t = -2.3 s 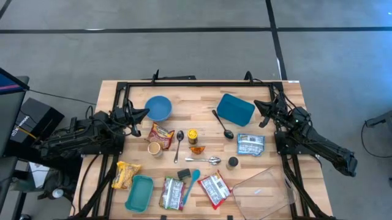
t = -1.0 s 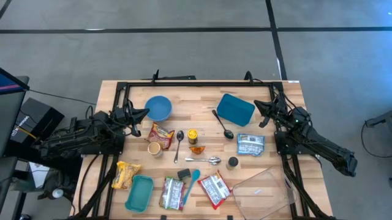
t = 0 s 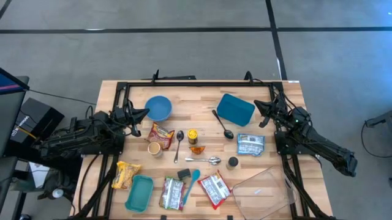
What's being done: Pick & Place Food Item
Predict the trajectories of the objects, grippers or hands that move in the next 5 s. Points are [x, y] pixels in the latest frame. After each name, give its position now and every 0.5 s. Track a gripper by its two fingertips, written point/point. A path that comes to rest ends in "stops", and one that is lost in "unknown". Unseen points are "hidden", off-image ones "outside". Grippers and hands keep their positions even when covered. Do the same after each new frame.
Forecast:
robot's left gripper: [150, 109]/[150, 109] [141, 104]/[141, 104] stops
robot's right gripper: [254, 100]/[254, 100] [274, 92]/[274, 92] [266, 95]/[266, 95] [263, 99]/[263, 99] [260, 110]/[260, 110] [270, 124]/[270, 124] [268, 124]/[268, 124] [256, 125]/[256, 125] [242, 134]/[242, 134] [234, 148]/[234, 148] [231, 157]/[231, 157]

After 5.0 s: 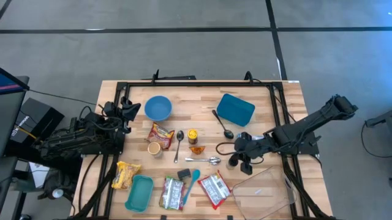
robot's right gripper: [231, 157]/[231, 157] [226, 159]/[226, 155] [223, 165]/[225, 155] [226, 165]/[228, 155] [229, 167]/[231, 156] stops

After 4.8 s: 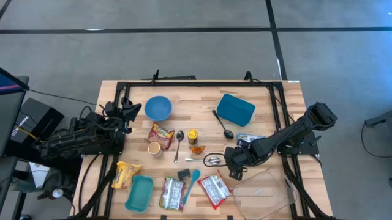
robot's right gripper: [230, 166]/[232, 158] [230, 166]/[232, 158] [230, 165]/[231, 158] [223, 164]/[223, 156] [218, 147]/[219, 138] [220, 122]/[222, 115] [227, 104]/[230, 97] [228, 100]/[232, 95] [227, 102]/[231, 97] stops

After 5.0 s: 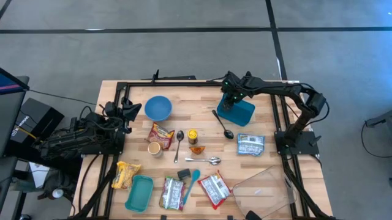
robot's right gripper: [225, 104]/[229, 99] [225, 104]/[229, 99] [224, 105]/[230, 99] [224, 105]/[230, 99] [225, 105]/[230, 99] [223, 100]/[229, 95] [222, 98]/[227, 92] [216, 100]/[221, 93] [209, 114]/[213, 105] [200, 125]/[201, 116] [195, 130]/[195, 120]

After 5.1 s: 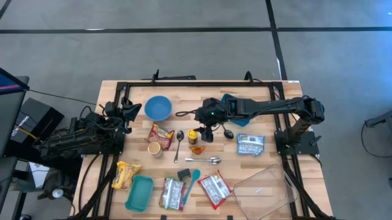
robot's left gripper: [142, 105]/[142, 105] [142, 105]/[142, 105] [142, 105]/[142, 105] [142, 105]/[142, 105] [142, 105]/[142, 105] [142, 105]/[142, 105] [142, 105]/[142, 105] [142, 105]/[142, 105] [144, 105]/[144, 105] [149, 107]/[149, 107] [152, 108]/[152, 108]
robot's right gripper: [194, 130]/[195, 120] [193, 130]/[194, 120] [192, 131]/[194, 122] [192, 133]/[193, 122] [191, 132]/[193, 122] [191, 129]/[193, 120] [188, 122]/[191, 113] [184, 119]/[187, 109] [183, 132]/[185, 122] [189, 130]/[192, 121] [189, 131]/[191, 122]

